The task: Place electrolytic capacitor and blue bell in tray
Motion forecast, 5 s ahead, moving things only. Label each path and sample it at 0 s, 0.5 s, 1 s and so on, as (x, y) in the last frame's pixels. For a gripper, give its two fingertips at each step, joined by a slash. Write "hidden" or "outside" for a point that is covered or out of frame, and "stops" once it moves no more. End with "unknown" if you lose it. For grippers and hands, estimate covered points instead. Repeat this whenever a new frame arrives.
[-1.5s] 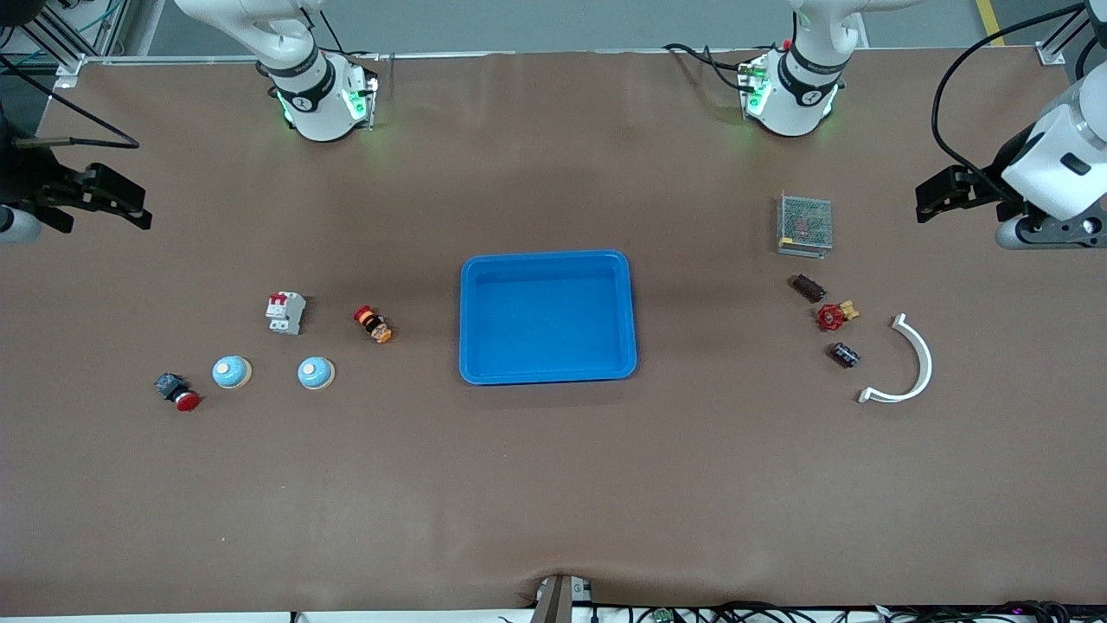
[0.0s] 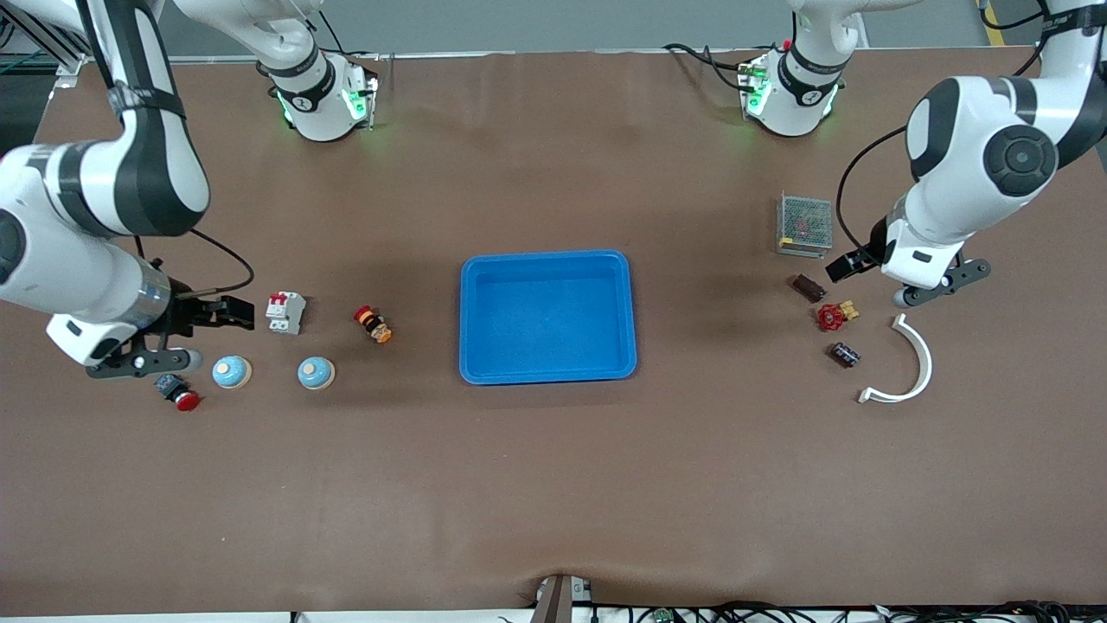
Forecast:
dark brown cylindrical capacitor: (808, 287) (808, 287) (808, 287) (808, 287) (808, 289) (804, 292) (762, 303) (714, 299) (652, 290) (615, 298) (598, 299)
robot's left gripper: (836, 278)/(883, 258) (815, 282)/(851, 255) (813, 291)/(837, 271) (807, 296)/(827, 277) (805, 293)/(818, 281) (807, 301)/(816, 292) (764, 310)/(773, 300) (716, 305)/(726, 293) (654, 286)/(660, 273) (613, 297)/(616, 283) (596, 299)/(598, 285)
robot's right gripper: (193, 331)/(250, 324) (219, 354)/(272, 344) (243, 380)/(293, 370) (257, 390)/(305, 376) (270, 394)/(314, 377) (277, 391)/(320, 374) (288, 388)/(331, 370) (289, 385)/(331, 368) (291, 382)/(333, 364) (291, 381)/(332, 364) (300, 380)/(329, 368)

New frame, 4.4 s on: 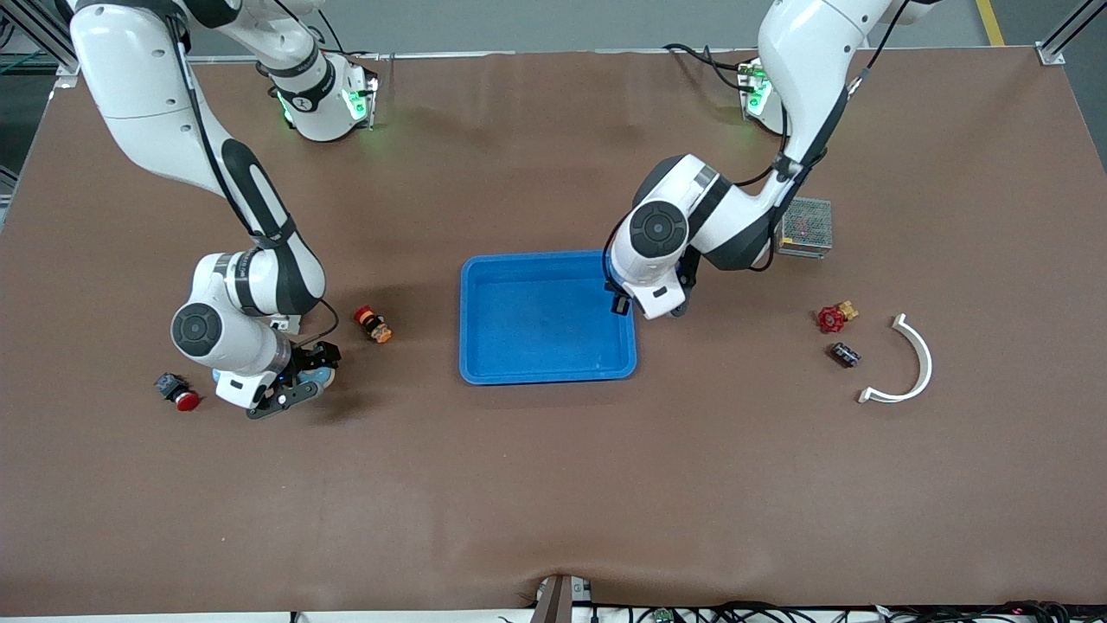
light blue bell: (315, 372) (315, 372) (334, 367) (359, 360) (421, 332) (485, 302) (496, 296) (505, 291) stops
robot's left gripper: (619, 295)/(623, 281) (598, 300)/(600, 285) (594, 295)/(596, 282) (596, 303)/(599, 280) (618, 341)/(623, 295) (706, 359)/(721, 311) (786, 364)/(814, 324) (833, 369)/(861, 331) (835, 369)/(860, 335) (831, 367)/(849, 342) (834, 362)/(843, 349)
robot's right gripper: (291, 381)/(332, 364) (299, 380)/(327, 368) (303, 381)/(332, 369) (341, 360)/(374, 356) (416, 325)/(448, 328) (469, 294)/(501, 300) (485, 296)/(516, 301) (490, 289)/(520, 293) (493, 289)/(522, 292) stops

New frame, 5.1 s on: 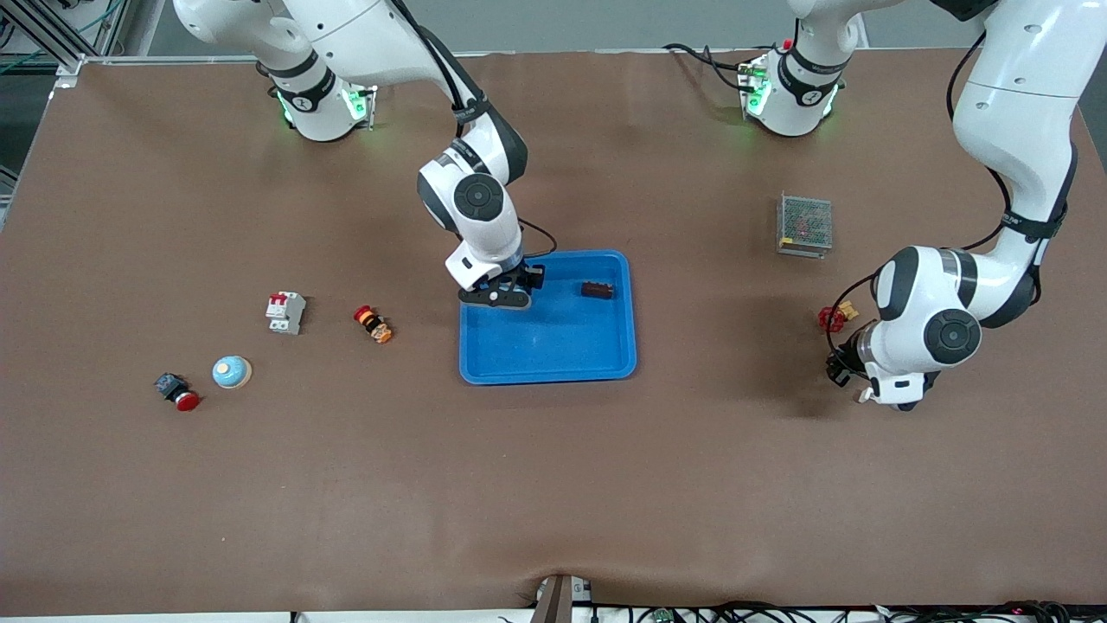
black electrolytic capacitor: (844, 355) (819, 379) (781, 384) (745, 383) (695, 375) (634, 357) (598, 344) (597, 344) (599, 341) stops
robot's left gripper: (833, 364)/(842, 351) (814, 379)/(823, 366) (775, 382)/(784, 368) (744, 380)/(752, 365) (687, 369)/(692, 353) (632, 351)/(635, 335) (592, 340)/(592, 324) (592, 341)/(592, 325) (594, 358)/(595, 316) (609, 361)/(623, 317) (660, 384)/(688, 341)
robot's right gripper: (499, 288)/(528, 290) (499, 288)/(530, 290) (493, 286)/(535, 289) (450, 285)/(498, 287) (330, 334)/(380, 320) (236, 364)/(280, 333) (198, 380)/(237, 343) (200, 393)/(237, 357) (204, 397)/(240, 362) (199, 393)/(234, 358) (208, 388)/(242, 353)

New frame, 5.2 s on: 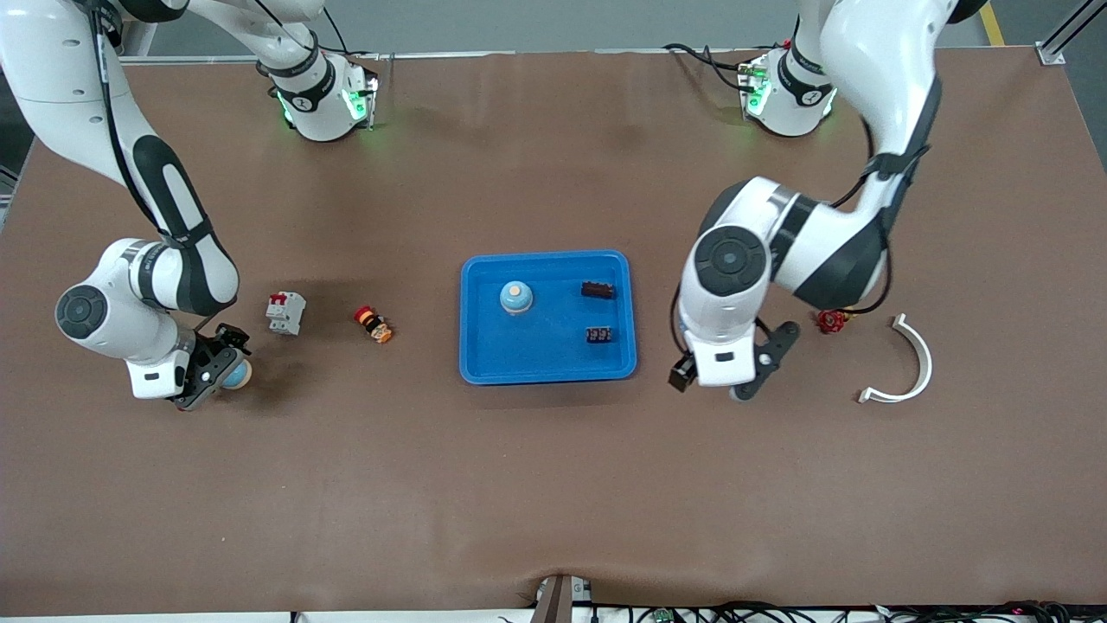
light blue bell: (232, 372) (232, 372) (232, 372) (232, 372) (232, 372) (272, 382) (329, 386) (416, 371) (467, 354) (485, 353) (494, 352)
robot's left gripper: (688, 379)/(720, 337) (758, 360)/(800, 319) (822, 340)/(875, 306) (895, 270)/(964, 247) (917, 234)/(989, 217) (947, 235)/(1018, 221) (938, 229)/(1010, 220) (929, 224)/(1002, 220) (933, 226)/(1006, 221) stops
robot's right gripper: (210, 388)/(244, 353) (211, 389)/(245, 355) (214, 389)/(248, 355) (215, 389)/(248, 355) (222, 386)/(245, 362) (240, 395)/(265, 371) (315, 398)/(345, 380) (405, 369)/(439, 362) (459, 349)/(493, 350) (468, 353)/(501, 353) (482, 350)/(514, 349)

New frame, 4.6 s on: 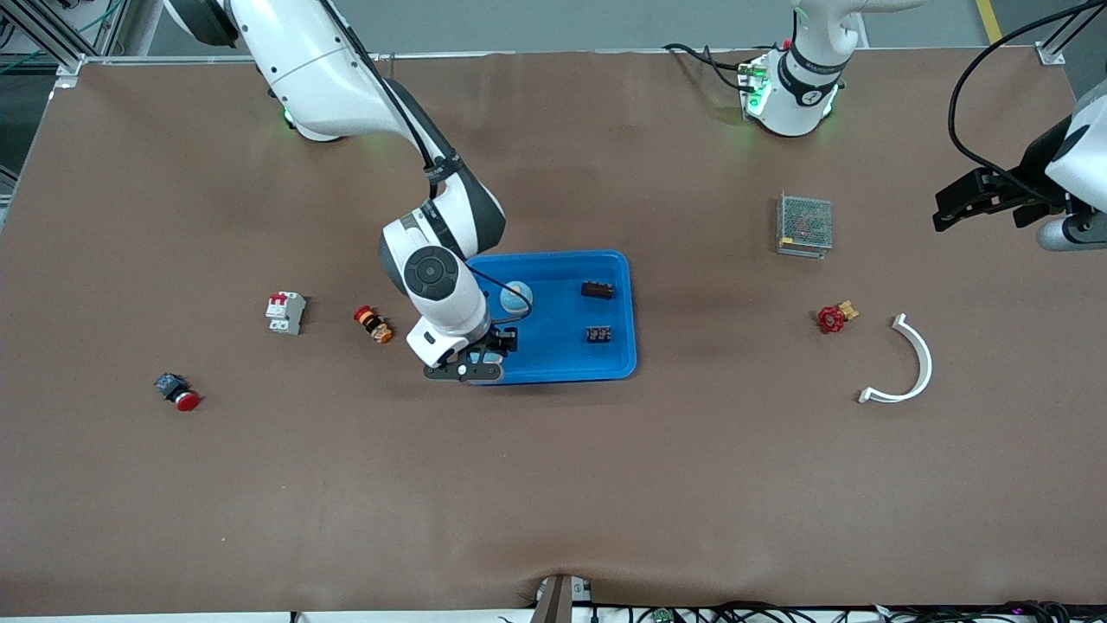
robot's left gripper: (938, 226)/(1012, 222) (941, 226)/(1014, 222) (943, 226)/(1017, 222) (943, 226)/(1017, 222) (943, 227)/(1016, 222) (937, 230)/(1010, 225) (933, 227)/(1006, 223) (928, 204)/(1001, 201) (927, 204)/(999, 201) (928, 206)/(1001, 202) (933, 216)/(1005, 213)
robot's right gripper: (471, 352)/(504, 352) (484, 349)/(515, 349) (489, 347)/(521, 346) (485, 344)/(529, 342) (470, 321)/(518, 319) (413, 271)/(469, 267) (276, 221)/(342, 216) (188, 206)/(257, 200) (89, 209)/(157, 204) (67, 209)/(136, 208) (60, 210)/(129, 209)

